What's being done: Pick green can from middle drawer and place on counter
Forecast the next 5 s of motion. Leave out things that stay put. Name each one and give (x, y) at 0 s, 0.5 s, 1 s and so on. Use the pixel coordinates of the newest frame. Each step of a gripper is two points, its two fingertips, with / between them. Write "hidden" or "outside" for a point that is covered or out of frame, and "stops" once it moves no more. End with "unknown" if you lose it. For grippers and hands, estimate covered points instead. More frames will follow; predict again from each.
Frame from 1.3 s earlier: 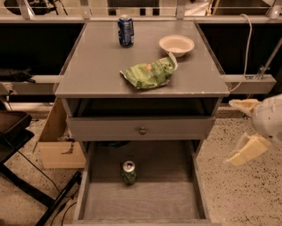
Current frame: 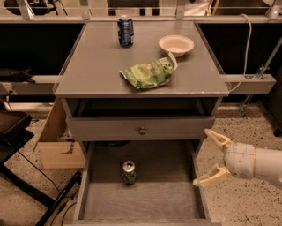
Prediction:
green can: (129, 173) (129, 173) (129, 173) (129, 173) (129, 173) (129, 173) (128, 173) (127, 176) (128, 180) (129, 184) (123, 159)
robot gripper: (205, 131)/(194, 183) (189, 132)/(179, 183) (168, 140)/(159, 188) (153, 146)/(144, 190) (143, 148)/(134, 188) (135, 151)/(125, 188) (127, 157)/(120, 185) (122, 163)/(117, 182) (120, 166)/(117, 187) (119, 170)/(117, 192) (111, 143)/(108, 165)

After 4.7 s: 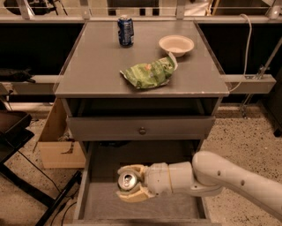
green can: (129, 186) (120, 145) (114, 112) (109, 85) (100, 62) (97, 42) (97, 38) (96, 41) (96, 44) (95, 46) (94, 48)
robot gripper: (118, 171)/(117, 193) (107, 128)/(104, 151) (102, 93)/(96, 115) (98, 65)/(89, 84) (92, 42)/(82, 59) (90, 24)/(81, 35) (90, 21)/(82, 29) (90, 25)/(83, 32) (89, 28)/(82, 35) (89, 32)/(81, 39) (88, 31)/(78, 40)

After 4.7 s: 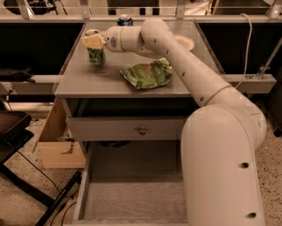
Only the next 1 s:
robot gripper: (89, 33)/(81, 40) (89, 30)/(77, 41) (92, 29)/(74, 45)

